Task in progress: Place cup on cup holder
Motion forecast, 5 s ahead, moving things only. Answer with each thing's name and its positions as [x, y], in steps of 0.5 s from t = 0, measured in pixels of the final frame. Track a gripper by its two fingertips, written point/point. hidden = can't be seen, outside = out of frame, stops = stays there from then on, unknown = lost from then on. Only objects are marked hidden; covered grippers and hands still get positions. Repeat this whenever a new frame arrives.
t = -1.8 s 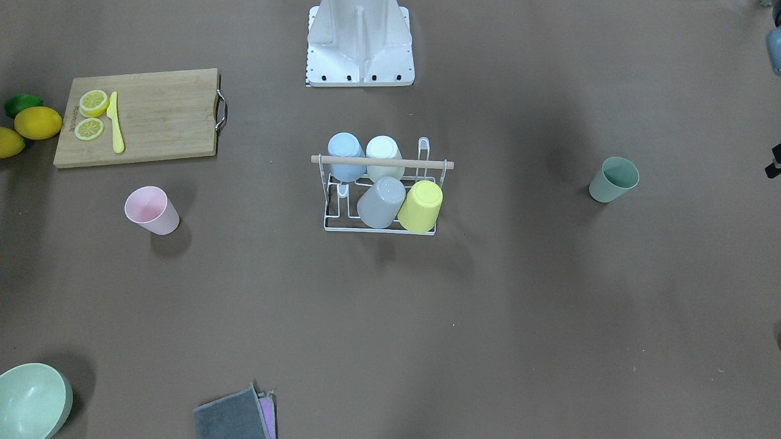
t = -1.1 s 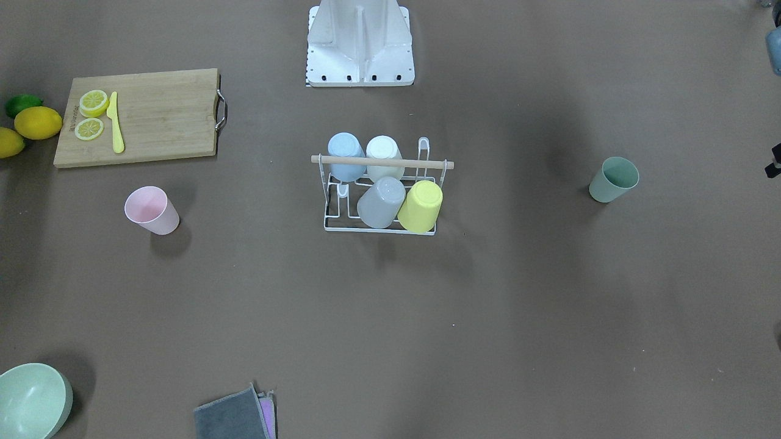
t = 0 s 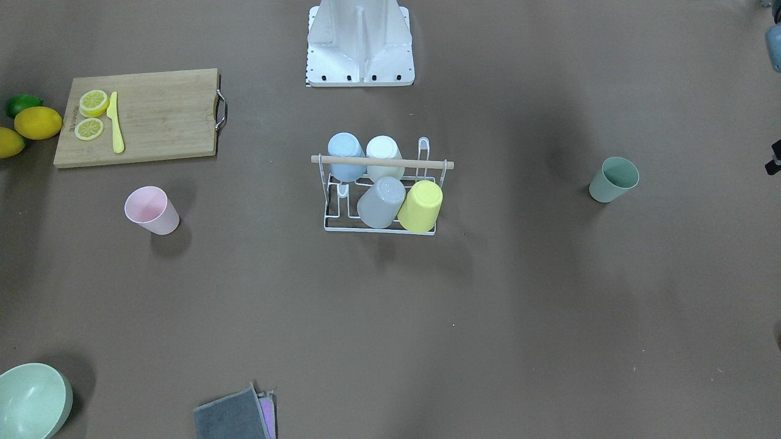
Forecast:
robot's left gripper: outside/[769, 170] outside/[770, 168] outside outside outside outside outside/[763, 270] [764, 267]/[711, 275] [694, 257]/[645, 262] [657, 234]/[612, 239] [642, 218]/[598, 223]
robot's right gripper: outside outside outside outside [52, 270]/outside [129, 270]/[79, 278] [165, 255]/[119, 264] [169, 242]/[125, 251] [186, 232]/[142, 241] [192, 226]/[149, 235] [190, 224]/[146, 233]

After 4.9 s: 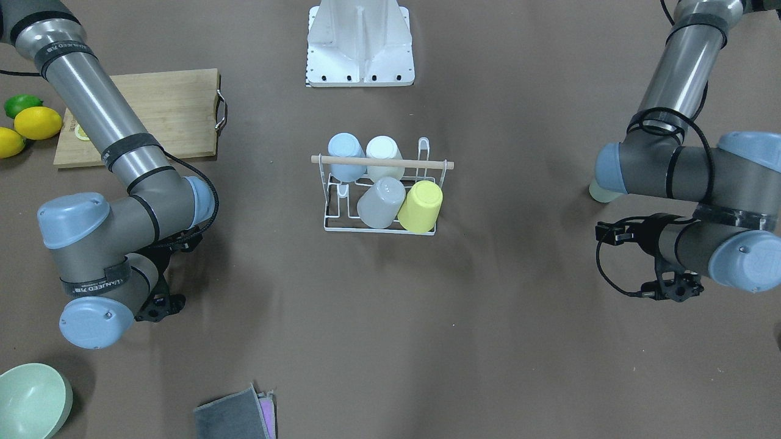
pink cup: hidden hidden hidden hidden hidden hidden hidden hidden hidden [121, 232] [145, 259]
robot's left gripper: [644, 222]/[601, 227] [642, 204]/[599, 208] [646, 191]/[603, 196] [640, 190]/[598, 193] [638, 191]/[597, 194] [636, 191]/[595, 193] [634, 189]/[593, 191] [634, 189]/[594, 190] [625, 187]/[595, 188] [622, 179]/[594, 182] [619, 176]/[591, 180]
robot's right gripper: [190, 225]/[147, 234] [189, 222]/[145, 230] [189, 218]/[145, 226] [185, 216]/[142, 224] [183, 214]/[139, 222] [184, 212]/[141, 220] [183, 210]/[141, 217] [175, 209]/[144, 213] [162, 220]/[128, 224] [157, 232]/[119, 242] [164, 270]/[123, 287]

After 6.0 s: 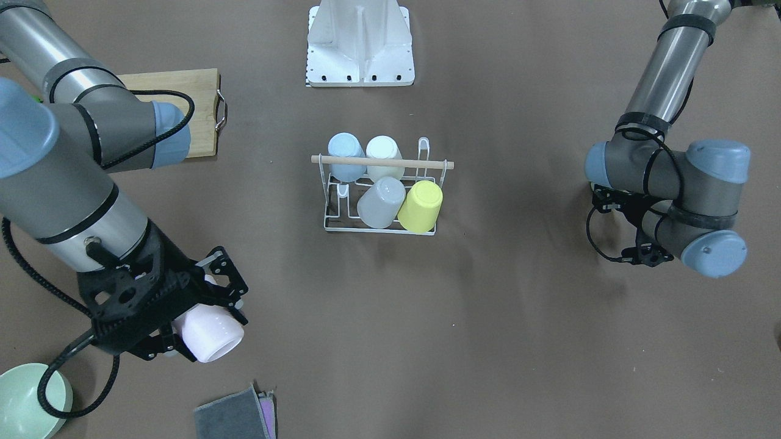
pink cup: [205, 324] [254, 265] [304, 206] [320, 192] [326, 191] [333, 190] [337, 182] stops
green cup: hidden hidden [646, 193] [653, 203] [663, 217] [672, 230] [677, 251] [682, 271] [679, 270] [668, 264] [653, 248]
robot's left gripper: [626, 187]/[599, 190] [633, 193]/[605, 196] [647, 200]/[618, 204] [671, 208]/[641, 212] [674, 224]/[643, 227] [683, 242]/[651, 246] [691, 267]/[661, 273] [700, 283]/[670, 289] [695, 285]/[667, 286] [684, 280]/[659, 277] [670, 265]/[648, 255]
robot's right gripper: [268, 314]/[226, 347] [319, 259]/[285, 293] [342, 198]/[313, 232] [340, 177]/[315, 211] [343, 183]/[318, 216] [357, 183]/[334, 216] [364, 169]/[343, 201] stops

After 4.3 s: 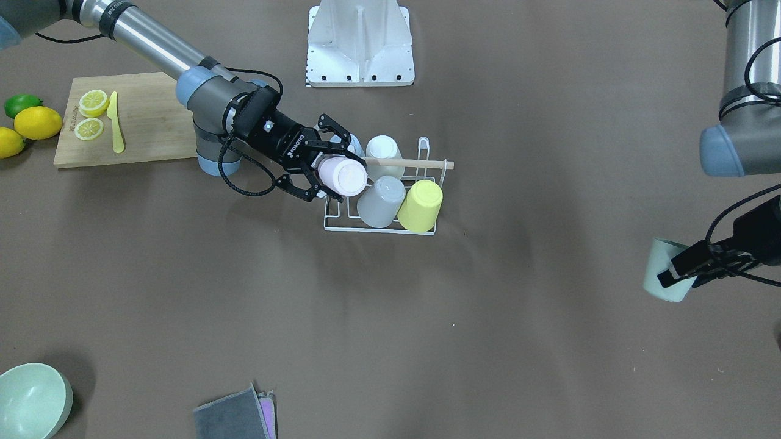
pink cup: [340, 174] [342, 174] [342, 191] [343, 201] stops
green cup: [671, 270] [663, 254] [627, 237] [583, 211] [534, 177] [505, 141] [491, 110] [468, 122] [445, 134] [435, 138] [432, 138]
robot's left gripper: [687, 283]/[660, 282] [677, 270]/[654, 262] [637, 262]/[616, 247] [595, 244]/[577, 222] [533, 208]/[520, 179] [512, 166]/[505, 129] [489, 131]/[482, 92] [443, 119]/[438, 81] [438, 153]/[428, 115] [448, 170]/[436, 134] [447, 170]/[435, 134]
robot's right gripper: [364, 168]/[343, 199] [365, 168]/[344, 199] [365, 168]/[343, 200] [363, 161]/[334, 205] [352, 170]/[318, 217] [327, 196]/[285, 247] [317, 228]/[269, 276] [288, 262]/[229, 305] [245, 298]/[179, 330] [211, 302]/[141, 326] [166, 270]/[97, 286]

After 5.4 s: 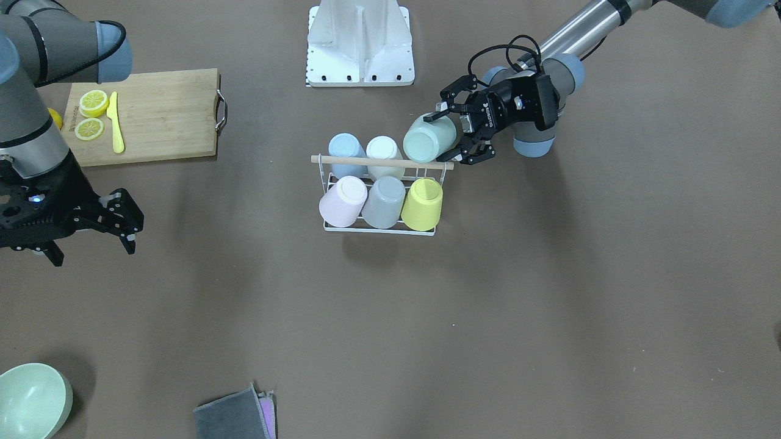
robot's left gripper: [437, 162]/[425, 127] [432, 155]/[420, 120] [422, 149]/[411, 115] [425, 151]/[414, 117] [426, 149]/[414, 115] [434, 151]/[422, 116] [437, 161]/[425, 127] [436, 165]/[423, 132] [434, 168]/[421, 135] [444, 173]/[428, 133] [453, 177]/[433, 131]
robot's right gripper: [132, 252]/[65, 263] [76, 239]/[6, 251] [5, 222]/outside outside outside outside outside stops

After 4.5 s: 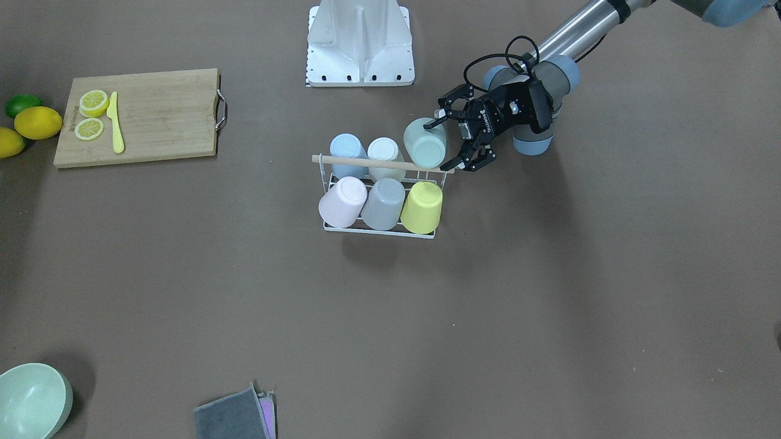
robot's left gripper: [442, 171]/[427, 135] [452, 176]/[433, 131] [478, 199]/[453, 154] [544, 276]/[501, 248] [585, 311]/[538, 301] [617, 312]/[572, 312] [663, 296]/[620, 303] [732, 283]/[686, 293] [775, 265]/[724, 275] outside/[739, 223] outside/[766, 165]

